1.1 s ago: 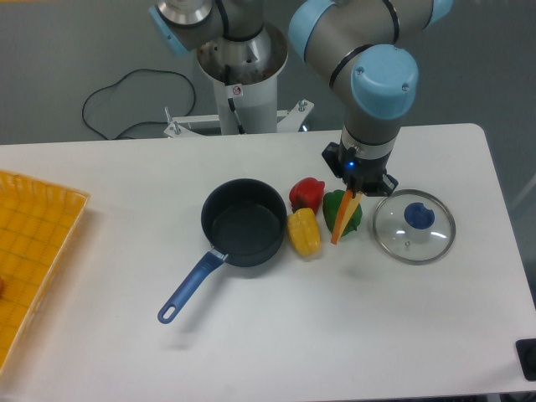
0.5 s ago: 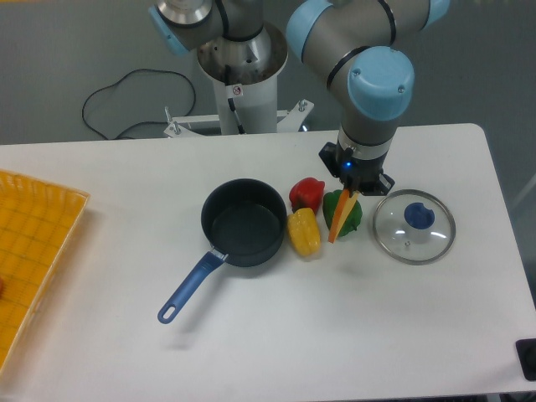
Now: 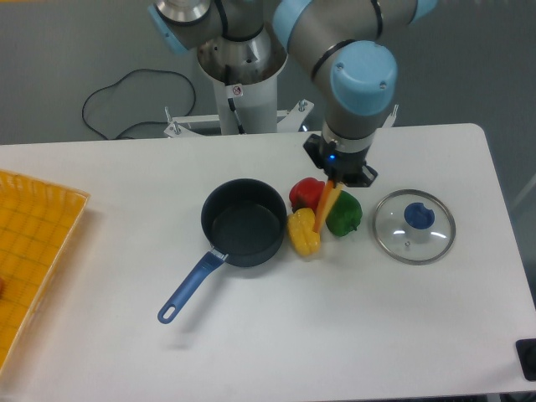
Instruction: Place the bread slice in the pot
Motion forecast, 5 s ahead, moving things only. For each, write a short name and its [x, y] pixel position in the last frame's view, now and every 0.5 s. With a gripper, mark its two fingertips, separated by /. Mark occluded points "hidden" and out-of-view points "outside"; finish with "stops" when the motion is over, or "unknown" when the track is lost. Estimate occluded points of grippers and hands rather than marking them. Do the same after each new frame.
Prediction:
bread slice: [326, 204] [271, 193] [224, 194] [219, 196] [218, 197] [217, 199] [218, 203] [220, 207] [219, 209] stops
gripper: [336, 184]/[336, 184] [278, 167]/[278, 167] [224, 173]/[224, 173] [222, 174]/[222, 174] [222, 176]/[222, 176] [219, 179]/[219, 179] [220, 183]/[220, 183] [226, 188]/[226, 188] [224, 188]/[224, 188] stops

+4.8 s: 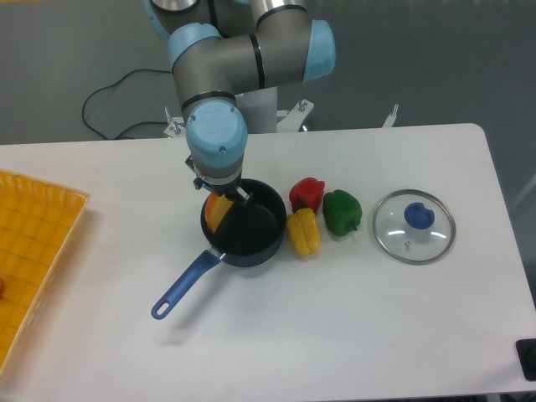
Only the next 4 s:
bread slice: [217, 211] [217, 213] [229, 221] stops
gripper: [221, 190]/[221, 190] [222, 193]/[218, 191] [239, 207]/[203, 179] [244, 205]/[207, 178] [222, 199]/[187, 172] [225, 206]/[191, 180] [234, 214]/[199, 188] [241, 222]/[207, 197] [240, 221]/[206, 196]

